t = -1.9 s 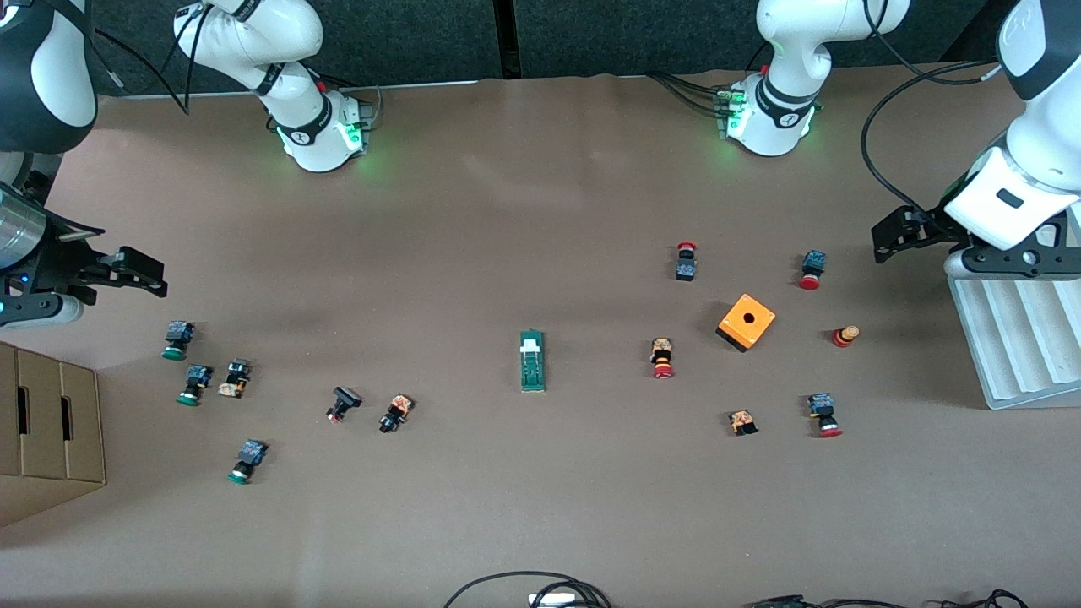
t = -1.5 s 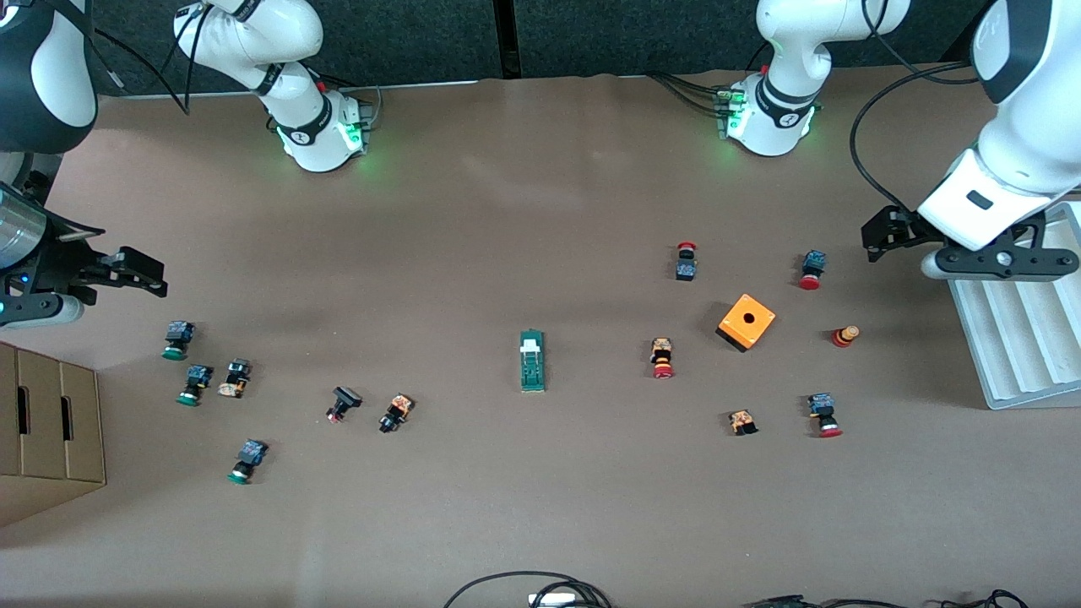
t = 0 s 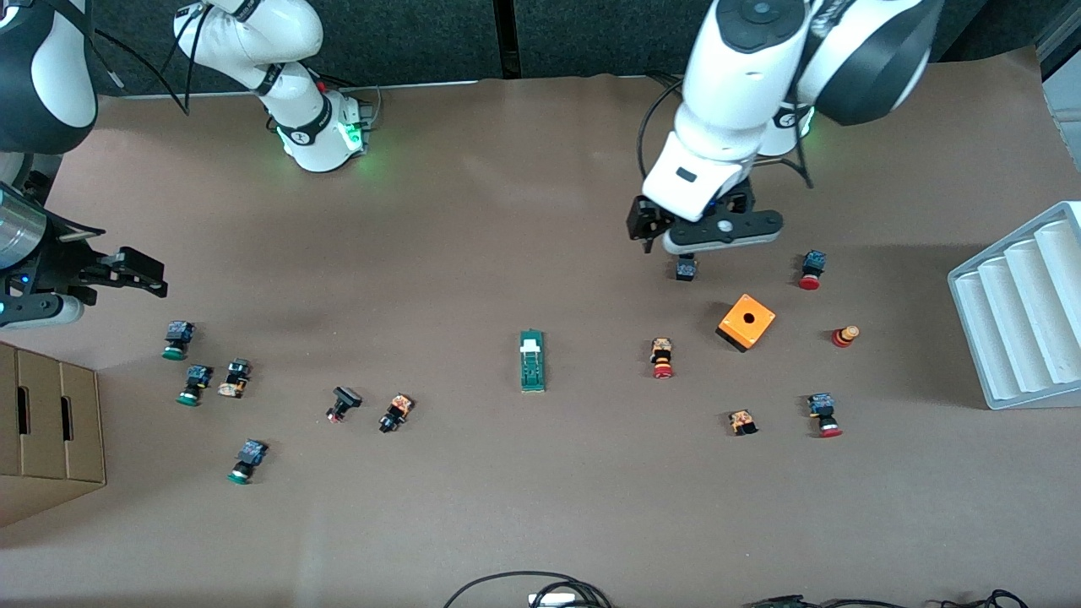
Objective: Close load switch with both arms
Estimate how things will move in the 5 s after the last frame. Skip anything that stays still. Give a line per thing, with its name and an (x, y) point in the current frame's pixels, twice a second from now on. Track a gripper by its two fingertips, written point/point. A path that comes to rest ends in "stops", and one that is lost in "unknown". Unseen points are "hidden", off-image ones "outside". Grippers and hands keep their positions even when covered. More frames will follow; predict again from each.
robot's left gripper: (647, 249)/(709, 240) (596, 254)/(654, 241) (551, 265)/(605, 249) (522, 276)/(572, 259) (503, 288)/(550, 276) (501, 309)/(545, 303) (502, 317)/(544, 314) (508, 322)/(550, 319) (507, 325)/(546, 324) (509, 332)/(547, 331) (510, 333)/(545, 333)
robot's right gripper: (98, 300)/(163, 292) (98, 300)/(163, 292) (98, 300)/(163, 292) (98, 299)/(162, 292) (95, 299)/(159, 292) (117, 310)/(178, 303) (148, 325)/(205, 318) (200, 343)/(253, 342) (283, 363)/(331, 374) (394, 374)/(429, 406) (477, 372)/(497, 414)

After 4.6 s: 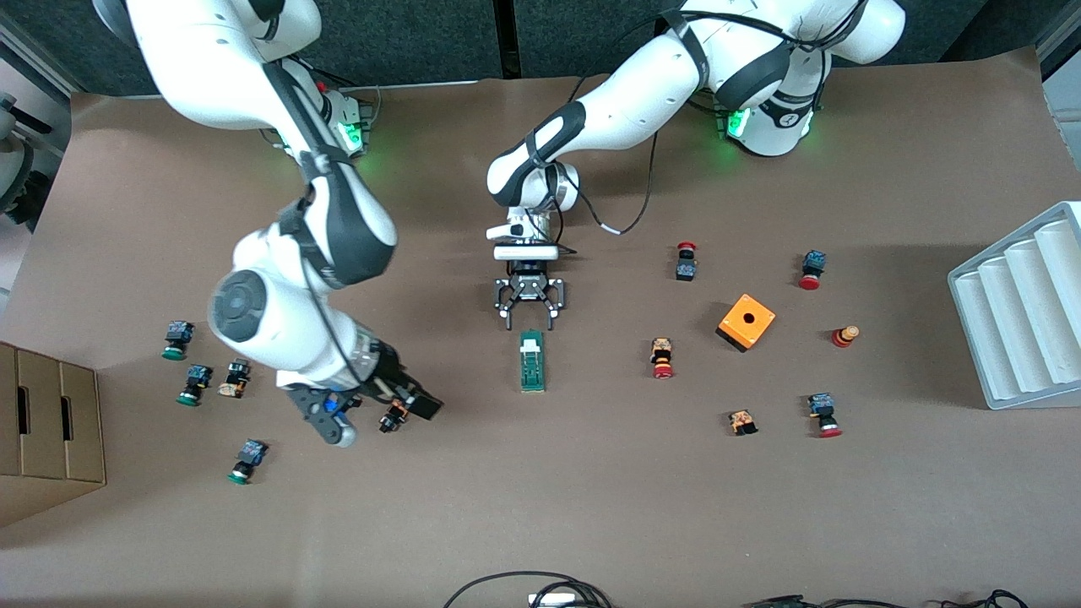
robot's right gripper: (404, 375)/(437, 409) (484, 372)/(503, 414) (515, 361)/(525, 406) (522, 348)/(531, 392) (522, 341)/(531, 379) (527, 331)/(536, 365) (529, 329)/(538, 361) (530, 331)/(538, 359) (532, 335)/(538, 359) stops

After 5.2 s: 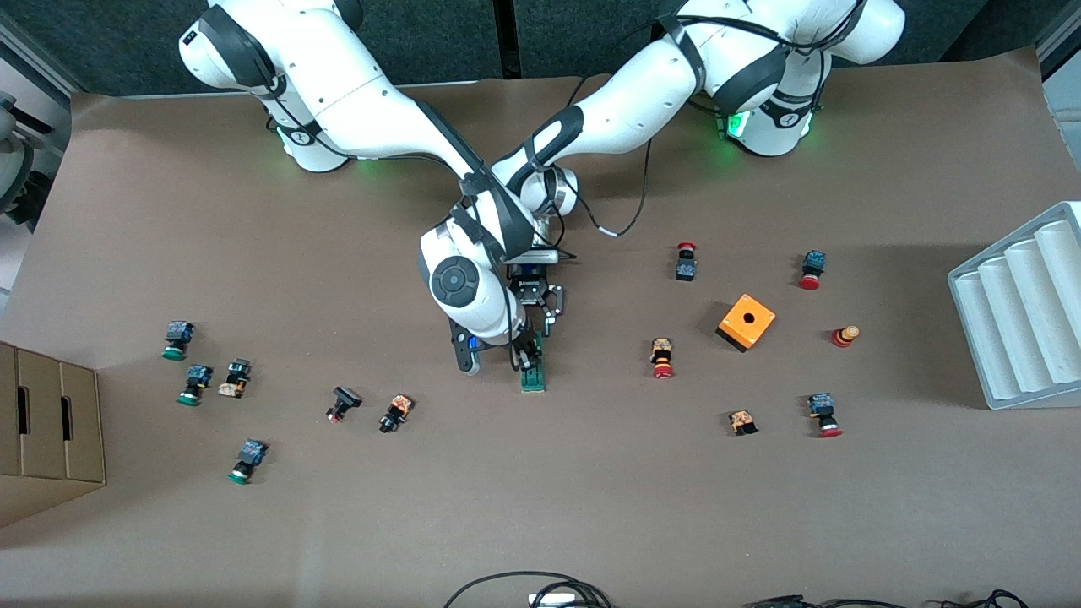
white lever of the green load switch: hidden hidden (532, 355) (532, 359) (532, 364) (532, 370) (532, 376) stops
robot's right gripper: (532, 342)/(536, 357) (531, 346)/(535, 361) (528, 352)/(531, 363) (530, 357)/(532, 367) (527, 363)/(529, 371) (528, 370)/(530, 379) (526, 377)/(528, 388) (526, 379)/(528, 391) stops

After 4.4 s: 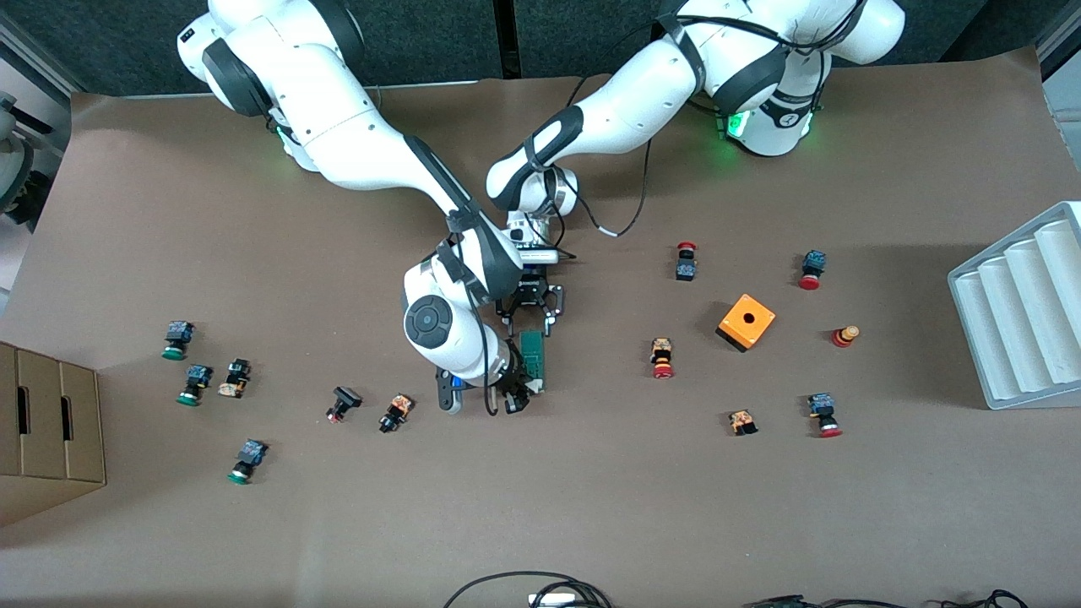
robot's left gripper: (511, 339)/(545, 339) (511, 339)/(545, 339) (511, 339)/(545, 339) (511, 339)/(544, 339) (509, 338)/(551, 338) (509, 338)/(551, 333) (510, 329)/(550, 322) (508, 315)/(547, 309) (512, 304)/(550, 304) (518, 296)/(559, 305) (574, 293)/(625, 311)
robot's right gripper: (526, 384)/(528, 396) (526, 385)/(528, 397) (517, 377)/(521, 411) (449, 352)/(471, 397) (303, 310)/(345, 336) (189, 290)/(241, 297) (120, 278)/(179, 277) (116, 279)/(176, 277) (101, 282)/(165, 281) stops

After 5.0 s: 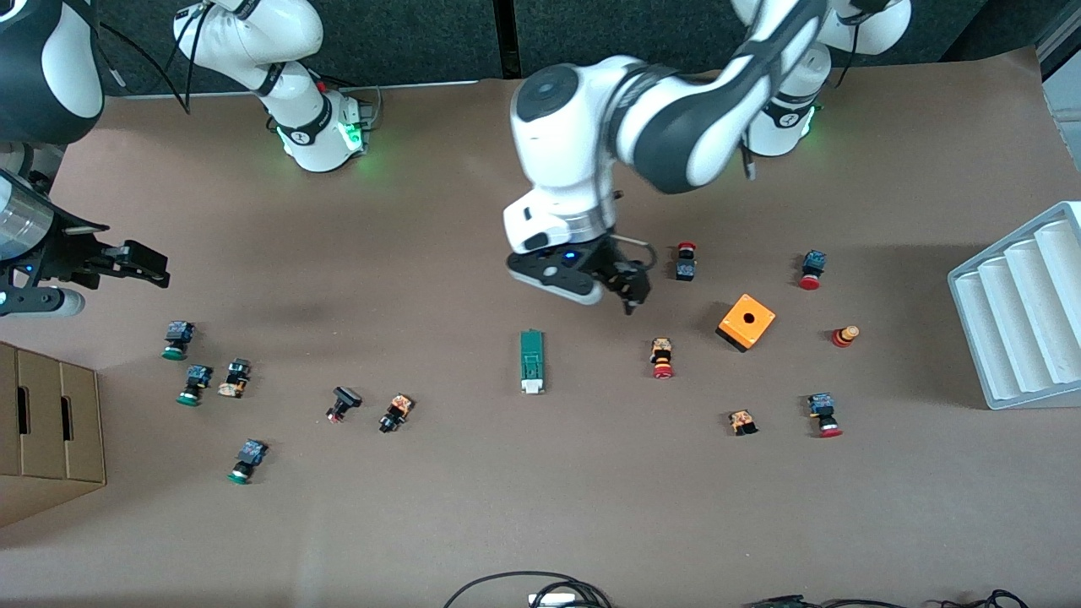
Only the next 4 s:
robot's left gripper: (576, 292)/(627, 311) (646, 283)/(709, 300) (731, 285)/(801, 298) (821, 285)/(893, 296) (882, 265)/(953, 271) (876, 259)/(945, 262) stops

